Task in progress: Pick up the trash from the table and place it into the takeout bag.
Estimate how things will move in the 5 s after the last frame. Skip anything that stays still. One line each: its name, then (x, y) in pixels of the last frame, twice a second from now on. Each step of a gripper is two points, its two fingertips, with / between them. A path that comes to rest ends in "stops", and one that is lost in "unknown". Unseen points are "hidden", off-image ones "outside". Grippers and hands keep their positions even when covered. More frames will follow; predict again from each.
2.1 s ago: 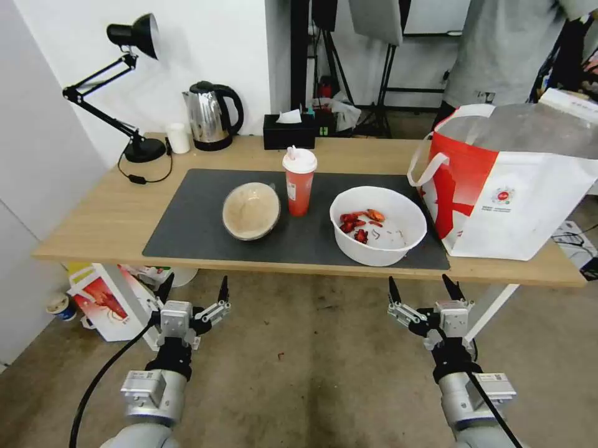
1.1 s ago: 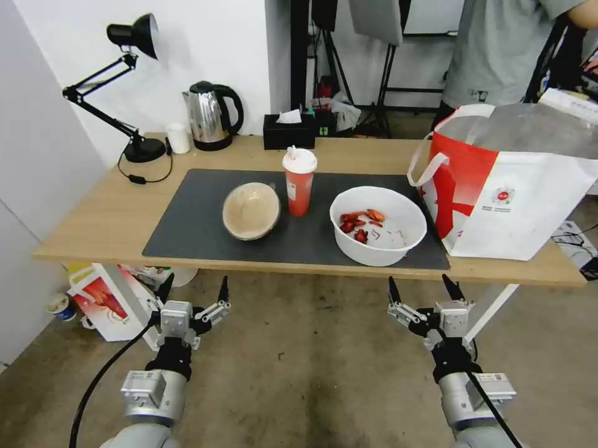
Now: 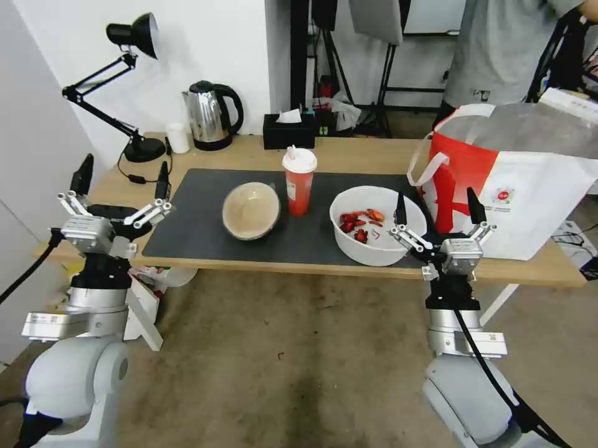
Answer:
left gripper: (91, 154)/(164, 161) (118, 181)/(182, 187) (132, 204)/(190, 210) (141, 222)/(197, 230) (159, 232)/(212, 240) (180, 237)/(232, 246) (184, 240)/(236, 249) stops
right gripper: (401, 191)/(469, 188) (393, 199)/(457, 186) (389, 195)/(448, 172) (374, 203)/(422, 170) (377, 234)/(415, 194) (387, 244)/(418, 200) (380, 253)/(405, 208) (370, 263)/(388, 217) (368, 270)/(384, 226) (373, 276)/(388, 233) (375, 276)/(388, 238)

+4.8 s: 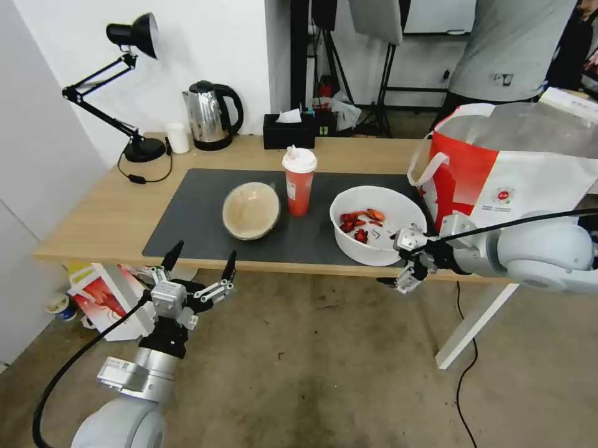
white plastic bowl with food scraps: (377, 226) (377, 226) (377, 226) (385, 228) (390, 231) (379, 224) (367, 213) (361, 203) (365, 174) (374, 126) (406, 98)
left gripper: (182, 241)/(235, 251) (183, 239)/(235, 250) (183, 238)/(235, 248) (186, 236)/(237, 246) (189, 235)/(240, 244) (190, 233)/(242, 242) (191, 231)/(242, 242) (192, 230)/(242, 242) (192, 230)/(242, 242) stops
right gripper: (377, 279)/(391, 237) (372, 272)/(383, 241) (368, 266)/(376, 244) (371, 263)/(378, 251) (373, 260)/(382, 253) (360, 248)/(370, 239) (349, 236)/(360, 227) (345, 228)/(357, 218) (350, 201)/(363, 190) (361, 154)/(376, 141) (391, 124)/(408, 110)

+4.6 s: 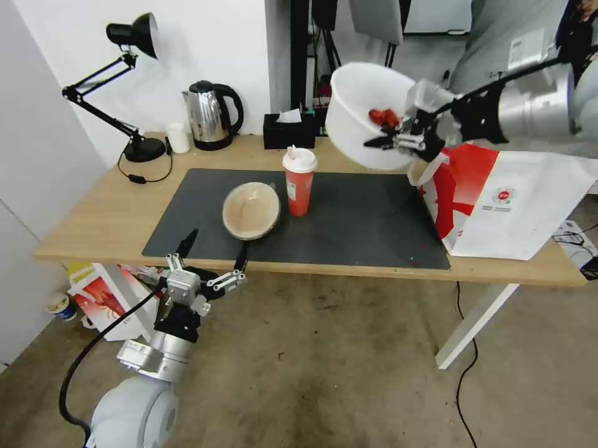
white plastic bowl with food scraps: (376, 116) (414, 93) (452, 71) (482, 73) (509, 80) (531, 88) hidden hidden hidden hidden hidden
right gripper: (363, 144)/(378, 130) (398, 119)/(415, 106) (433, 95)/(451, 81) (461, 96)/(479, 83) (487, 103)/(505, 91) (509, 110)/(526, 97) (506, 115)/(526, 94) (491, 114)/(524, 79) (456, 106)/(506, 69) (437, 106)/(500, 77) (448, 135)/(518, 116)

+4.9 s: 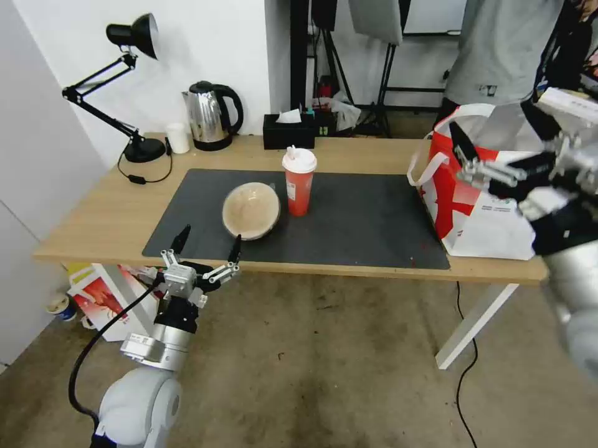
left gripper: (189, 225)/(239, 235) (183, 222)/(233, 231) (178, 220)/(229, 227) (173, 218)/(225, 225) (169, 217)/(222, 224) (166, 219)/(219, 225) (160, 226)/(215, 233) (155, 235)/(212, 242) stops
right gripper: (452, 122)/(522, 101) (431, 186)/(502, 178) (410, 241)/(482, 240) (395, 268)/(466, 267) (388, 274)/(458, 271) (381, 256)/(447, 251) (370, 231)/(428, 222) (351, 216)/(401, 204) (329, 207)/(371, 195) (314, 199)/(352, 186) (297, 191)/(333, 179)

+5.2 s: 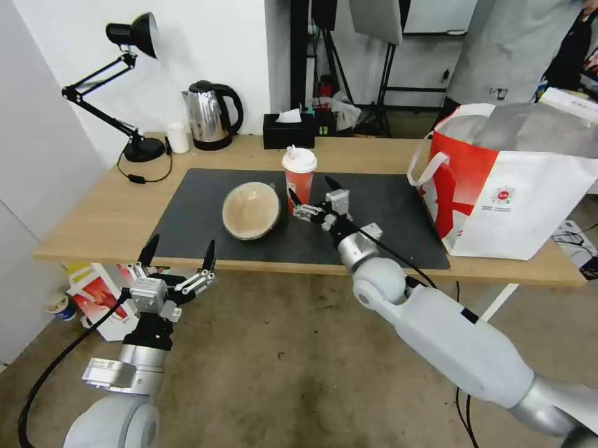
red drink cup with white lid: (299, 181) (299, 181) (300, 180) (302, 178) (304, 176) (311, 171) (334, 164) (377, 138) (425, 93) (474, 49) (518, 42)
left gripper: (158, 234)/(213, 240) (159, 234)/(213, 239) (159, 233)/(213, 238) (158, 231)/(213, 237) (158, 230)/(212, 235) (159, 228)/(213, 234) (162, 226)/(216, 232) (164, 225)/(218, 231) stops
right gripper: (289, 188)/(325, 176) (284, 186)/(319, 175) (284, 184)/(316, 174) (286, 182)/(316, 173) (289, 180)/(315, 173) (300, 173)/(323, 167) (326, 164)/(347, 159) (366, 140)/(391, 135) (411, 97)/(440, 92) (456, 53)/(489, 49) (502, 47)/(534, 44)

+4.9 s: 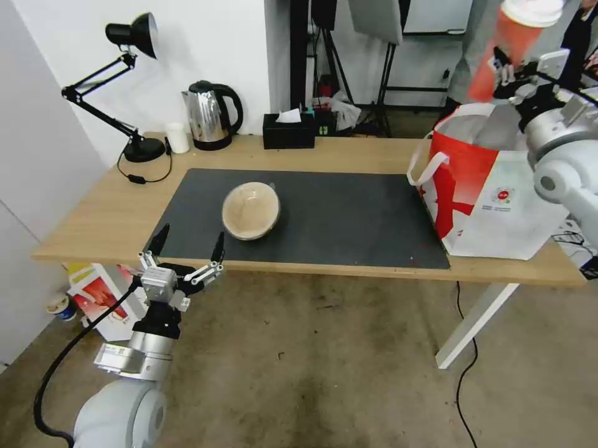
red drink cup with white lid: (511, 43) (547, 40) (536, 77) (497, 98) hidden hidden hidden hidden hidden hidden hidden
right gripper: (495, 48)/(527, 44) (532, 45)/(562, 43) (520, 63)/(551, 61) (495, 71)/(543, 63) (485, 74)/(545, 58) (454, 81)/(512, 70) (401, 100)/(458, 88) (394, 136)/(457, 125) (404, 178)/(468, 175) (398, 228)/(463, 224) (392, 257)/(456, 254)

